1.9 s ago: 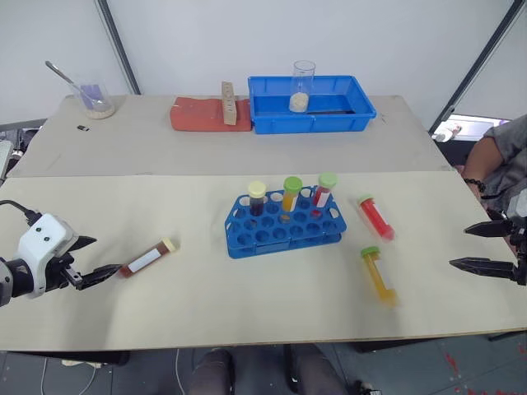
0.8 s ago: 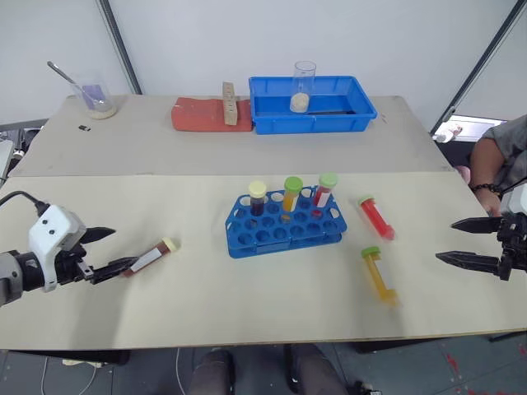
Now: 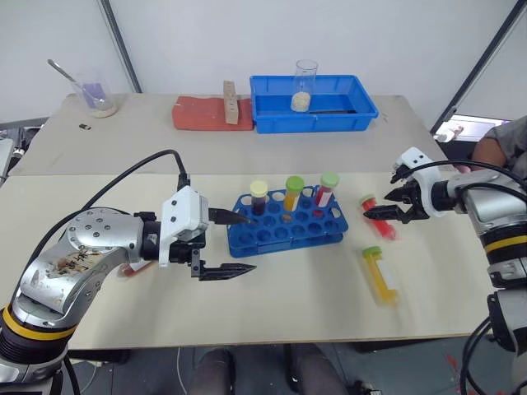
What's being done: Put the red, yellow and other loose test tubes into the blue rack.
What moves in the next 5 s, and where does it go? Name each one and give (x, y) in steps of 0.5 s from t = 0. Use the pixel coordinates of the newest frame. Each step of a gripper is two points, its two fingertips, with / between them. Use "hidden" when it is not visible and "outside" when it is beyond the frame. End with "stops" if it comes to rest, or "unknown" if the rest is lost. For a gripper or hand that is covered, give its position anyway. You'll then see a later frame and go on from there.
red test tube with green cap: (376, 217) (376, 217) (385, 213) (359, 200) (339, 203) (330, 203) (330, 202) (335, 202) (335, 207) (335, 212) (334, 216)
left gripper: (257, 267)/(252, 220) (263, 266)/(257, 220) (266, 269)/(259, 223) (263, 263)/(253, 218) (266, 259)/(256, 215) (269, 257)/(258, 214) (270, 256)/(259, 214) (271, 254)/(260, 213) (268, 263)/(258, 220) (264, 272)/(255, 227) (263, 289)/(258, 239)
right gripper: (362, 214)/(384, 197) (367, 213)/(390, 201) (371, 213)/(387, 203) (344, 199)/(360, 188) (327, 199)/(345, 191) (318, 196)/(337, 190) (319, 192)/(339, 190) (327, 190)/(346, 192) (335, 208)/(360, 204) (343, 225)/(374, 216) (362, 241)/(397, 230)

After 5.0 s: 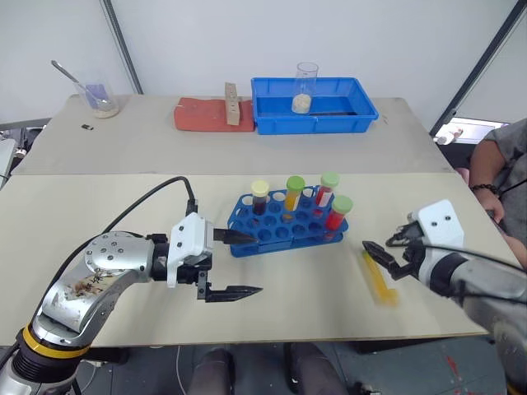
yellow test tube with green cap: (380, 276) (380, 276) (385, 276) (320, 225) (298, 208) (296, 207) (296, 209) (298, 214) (299, 221) (300, 222) (307, 224)
left gripper: (263, 289)/(258, 239) (272, 312)/(271, 259) (269, 312)/(268, 260) (247, 276)/(239, 231) (245, 268)/(236, 224) (251, 269)/(243, 224) (253, 268)/(245, 223) (255, 264)/(246, 218) (237, 258)/(226, 216) (160, 245)/(150, 211) (162, 265)/(153, 236)
right gripper: (362, 241)/(397, 230) (364, 266)/(390, 257) (368, 271)/(387, 261) (306, 220)/(324, 211) (284, 199)/(305, 193) (283, 197)/(303, 191) (284, 199)/(304, 196) (287, 206)/(306, 205) (287, 232)/(314, 216) (306, 267)/(319, 227) (290, 296)/(293, 247)

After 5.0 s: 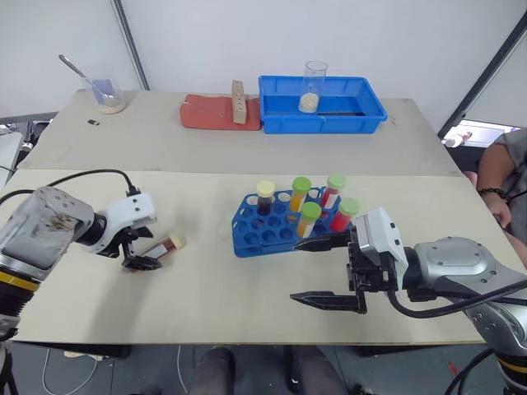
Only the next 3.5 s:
brown test tube with cream cap: (156, 253) (152, 253) (171, 242) (257, 219) (281, 213) (281, 214) (276, 221) (273, 227)
left gripper: (162, 265)/(153, 236) (168, 255)/(163, 243) (187, 243)/(182, 229) (272, 217)/(264, 204) (295, 210)/(286, 200) (295, 210)/(285, 200) (291, 225)/(277, 205) (279, 242)/(264, 211)
right gripper: (290, 296)/(293, 247) (290, 306)/(291, 255) (303, 304)/(306, 255) (325, 293)/(331, 248) (333, 290)/(343, 248) (338, 288)/(349, 248) (339, 276)/(354, 236) (342, 267)/(356, 229)

